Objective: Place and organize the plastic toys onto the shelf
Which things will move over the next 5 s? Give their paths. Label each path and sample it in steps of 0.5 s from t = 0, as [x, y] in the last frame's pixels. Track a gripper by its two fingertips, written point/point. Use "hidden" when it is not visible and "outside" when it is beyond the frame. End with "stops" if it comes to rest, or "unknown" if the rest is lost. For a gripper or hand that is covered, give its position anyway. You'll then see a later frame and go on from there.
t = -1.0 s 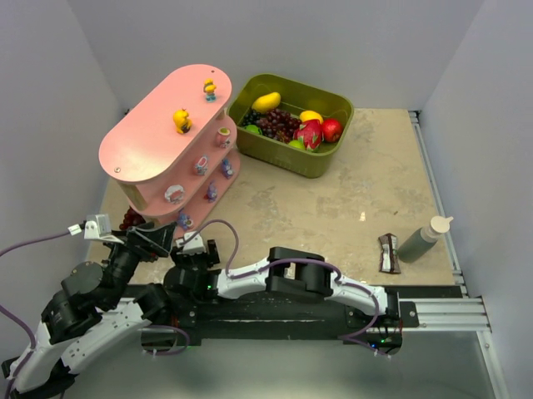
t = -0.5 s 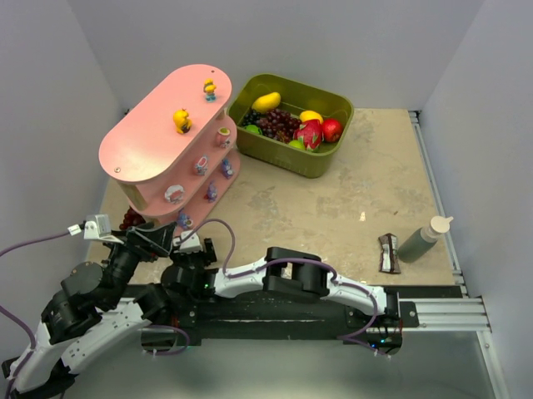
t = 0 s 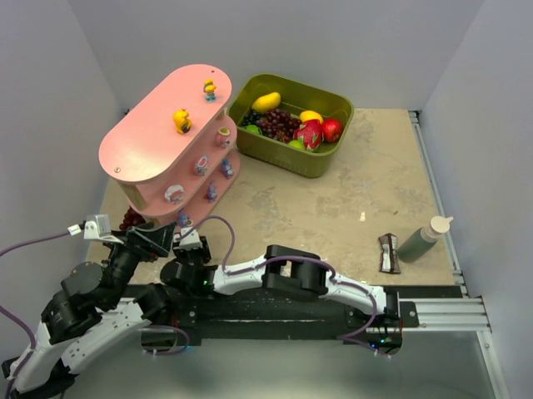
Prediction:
red-haired mermaid figurine: hidden hidden hidden [226, 214] [228, 189] [185, 172] [155, 165] [148, 161] [151, 155] stops
robot's left gripper: [152, 222]/[174, 221] [152, 222]/[174, 221] [151, 222]/[173, 220] [150, 222]/[171, 220] [143, 227]/[165, 221] stops
robot's right gripper: [187, 240]/[200, 237] [191, 242]/[205, 239] [212, 244]/[224, 239] [214, 223]/[228, 216] [215, 195]/[230, 186] [172, 173]/[187, 161] [141, 171]/[156, 158] [138, 166]/[153, 155] [142, 161]/[157, 151] [140, 161]/[155, 150] [135, 161]/[155, 147]

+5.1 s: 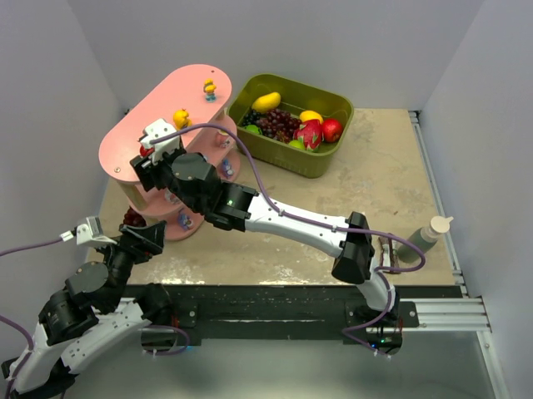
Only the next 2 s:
robot's left gripper: [142, 227]/[163, 220] [142, 227]/[163, 220] [141, 227]/[163, 220] [117, 227]/[134, 219] [107, 227]/[126, 220]
robot's right gripper: [134, 161]/[156, 146] [132, 164]/[159, 144] [145, 158]/[175, 137] [227, 181]/[257, 164] [279, 218]/[307, 208]

